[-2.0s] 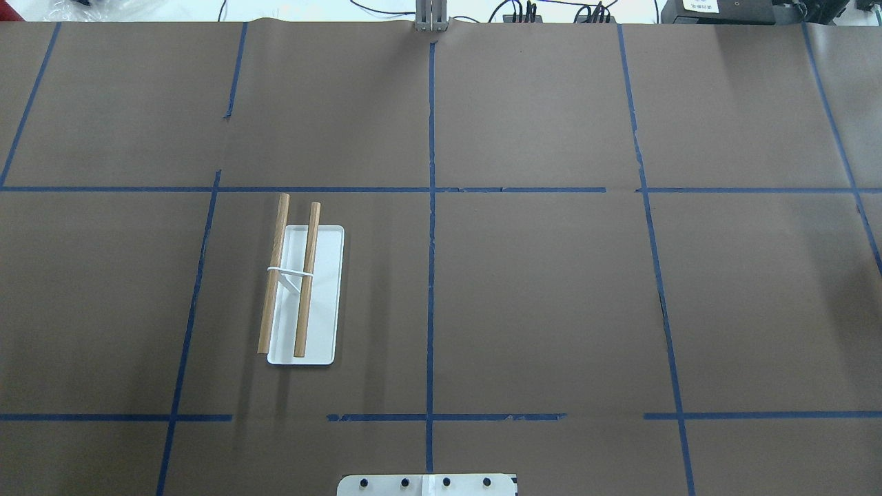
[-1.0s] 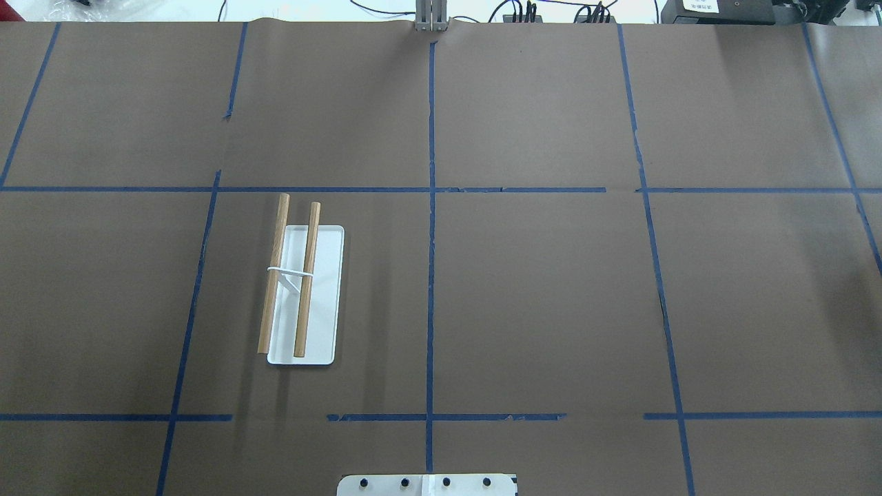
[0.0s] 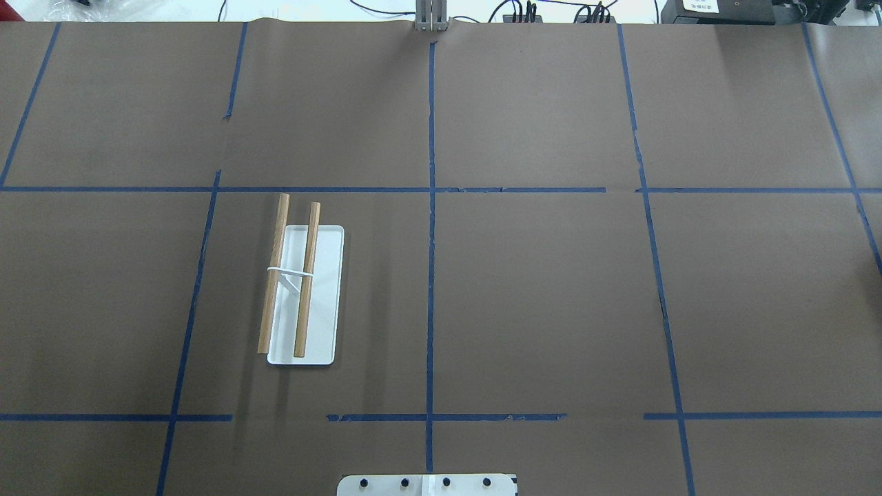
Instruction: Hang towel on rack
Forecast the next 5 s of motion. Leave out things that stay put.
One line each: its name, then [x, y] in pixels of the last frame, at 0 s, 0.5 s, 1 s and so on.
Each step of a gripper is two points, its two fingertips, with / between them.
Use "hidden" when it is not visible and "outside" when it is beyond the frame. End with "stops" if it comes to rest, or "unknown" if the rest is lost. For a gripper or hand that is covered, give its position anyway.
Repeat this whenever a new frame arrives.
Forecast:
purple towel: hidden hidden hidden hidden hidden [865, 92] [820, 54] [664, 46] [549, 74] [482, 104] [453, 130]
robot's left gripper: outside outside outside outside outside outside outside outside outside/[10, 52] [112, 65]/[132, 19] [235, 87]/[255, 30]
robot's right gripper: outside outside outside outside outside outside [850, 58]/[856, 56] [678, 46]/[685, 45] [557, 83]/[564, 83] [485, 116]/[492, 116] [459, 143]/[467, 143]

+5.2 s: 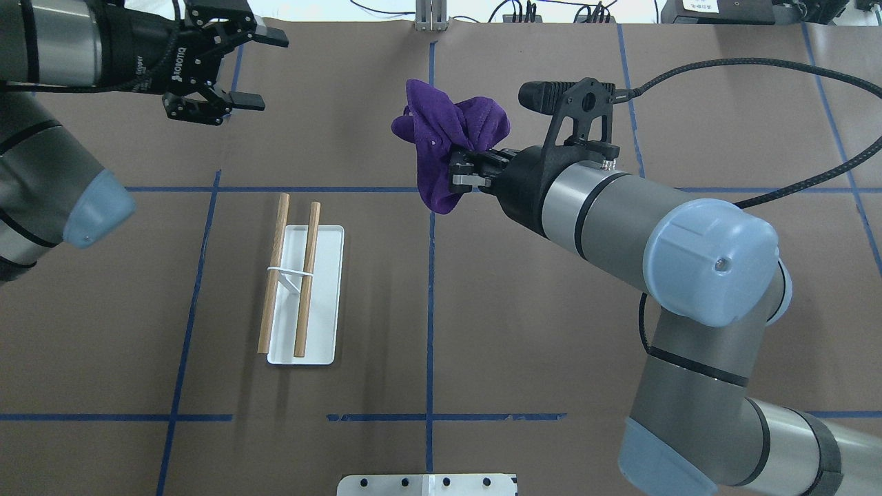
purple towel: [445, 139] [429, 164] [419, 179] [416, 182] [417, 183] [415, 184] [398, 182] [381, 180] [382, 186] [394, 192] [405, 200]
robot's left gripper: [267, 102]/[290, 45] [336, 131]/[366, 78] [361, 148]/[394, 99] [375, 163]/[410, 115] [381, 163]/[415, 118] [403, 145]/[406, 140] [404, 143]/[404, 142] [402, 143]/[403, 142] [401, 144]/[402, 143] [401, 133]/[402, 132] [423, 144]/[424, 143]
robot's right gripper: [454, 152]/[462, 151] [439, 173]/[447, 172] [427, 193]/[436, 191] [425, 194]/[434, 192] [425, 194]/[434, 192] [425, 193]/[434, 191] [425, 192]/[434, 190] [407, 200]/[455, 188] [409, 207]/[474, 190] [508, 210]/[565, 192] [675, 191]/[726, 173]

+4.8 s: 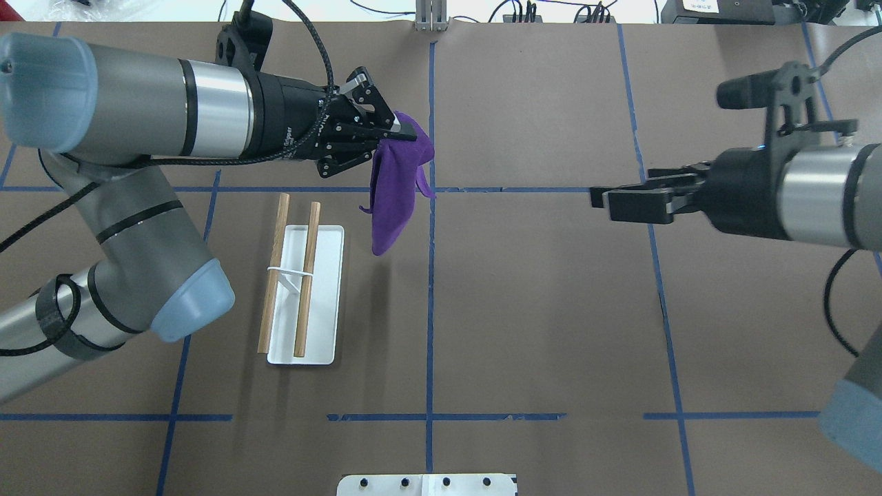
purple towel: [397, 179] [413, 221] [380, 240] [341, 257] [306, 268] [283, 268] [305, 276] stops
robot's left gripper: [412, 135]/[413, 134] [421, 153]/[422, 152] [401, 194]/[402, 193] [340, 197]/[342, 197] [249, 208]/[250, 207] [177, 219]/[179, 218] [164, 229]/[190, 225] [135, 215]/[204, 214] [92, 165]/[167, 176] [3, 100]/[76, 126] outside
robot's right gripper: [585, 196]/[639, 179] [756, 197]/[805, 178] [857, 240]/outside outside outside outside outside outside outside stops

